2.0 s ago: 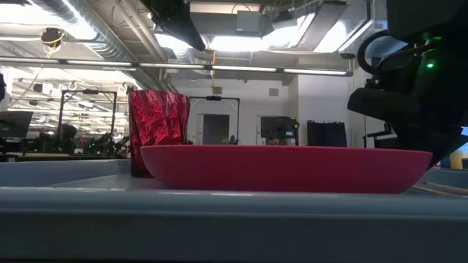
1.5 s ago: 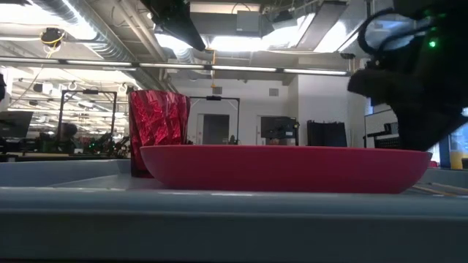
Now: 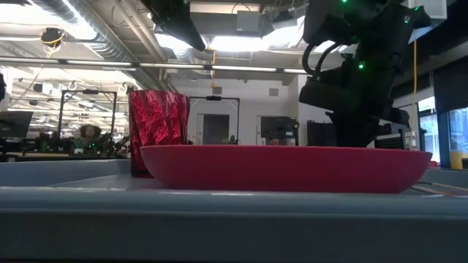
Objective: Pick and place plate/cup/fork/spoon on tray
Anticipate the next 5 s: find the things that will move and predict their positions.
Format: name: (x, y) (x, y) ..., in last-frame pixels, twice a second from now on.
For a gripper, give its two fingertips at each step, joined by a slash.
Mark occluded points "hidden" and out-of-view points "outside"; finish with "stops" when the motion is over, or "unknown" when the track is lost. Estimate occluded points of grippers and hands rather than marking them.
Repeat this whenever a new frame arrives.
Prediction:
red plate: (286, 168) (286, 168) (286, 168) (286, 168) (279, 168) (262, 167) (248, 167) (248, 167) (246, 166) (239, 166) (241, 167)
fork with orange handle: (415, 188) (383, 186) (381, 186) (380, 186) (380, 186) (380, 186) (380, 186) (380, 186) (380, 186) (381, 186) (387, 186)
robot's right gripper: (341, 165)/(342, 165) (351, 167)/(352, 167) (346, 148)/(346, 148) (405, 146)/(405, 146) (384, 155)/(384, 155) (378, 157)/(379, 157) (375, 157)/(376, 157) (363, 173)/(364, 173) (364, 174)/(364, 174) (362, 183)/(362, 183) (371, 188)/(371, 188)

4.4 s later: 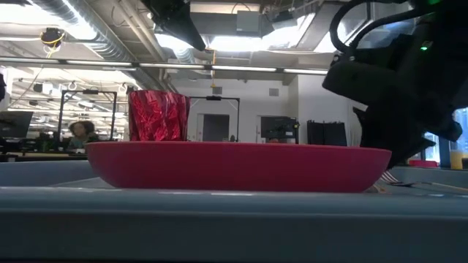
red plate: (238, 166) (241, 167) (243, 167) (245, 168) (256, 169) (262, 169) stops
red faceted cup: (159, 134) (160, 134) (161, 134) (162, 134) (167, 134) stops
fork with orange handle: (380, 186) (386, 186) (391, 187) (397, 188) (413, 188) (420, 188) stops
robot's right gripper: (357, 180)/(358, 180) (369, 188)/(369, 188) (376, 190)/(377, 190) (387, 194)/(387, 194) (395, 173)/(395, 173) (412, 179)/(412, 179) (435, 183)/(436, 183) (452, 188)/(453, 188) (465, 192)/(466, 192) (457, 190)/(458, 190) outside

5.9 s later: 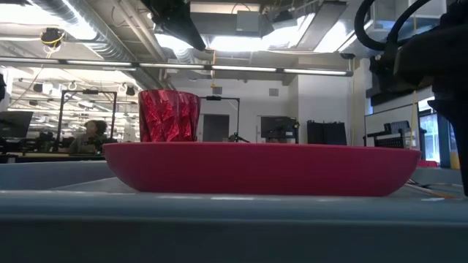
robot's left gripper: (204, 47)/(205, 47) (204, 47)/(205, 47) (204, 47)/(205, 47) (204, 47)/(205, 47) (204, 48)/(205, 47) (102, 76)/(102, 77) (98, 24)/(96, 21) (85, 36)/(81, 31) (59, 24)/(51, 19) (55, 9)/(46, 3) (55, 9)/(46, 3)
robot's right gripper: outside (467, 180)/(467, 180) (364, 133)/(364, 133) (338, 15)/(339, 15) (354, 7)/(354, 7) (392, 16)/(392, 17) (403, 61)/(403, 62) (402, 77)/(402, 77) (402, 77)/(402, 78) (410, 81)/(410, 81) (459, 6)/(457, 8)

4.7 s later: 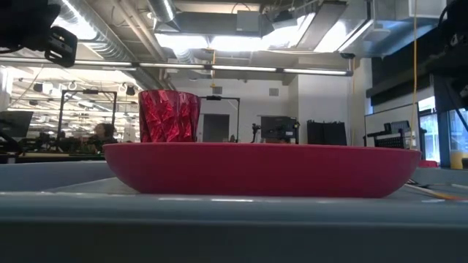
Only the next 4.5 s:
robot's left gripper: (55, 9)/(46, 3) (54, 8)/(45, 3) outside outside outside outside outside (49, 27)/(39, 24) stops
robot's right gripper: (424, 68)/(423, 69) outside (418, 46)/(416, 48) (398, 62)/(396, 63) (378, 97)/(377, 97) stops

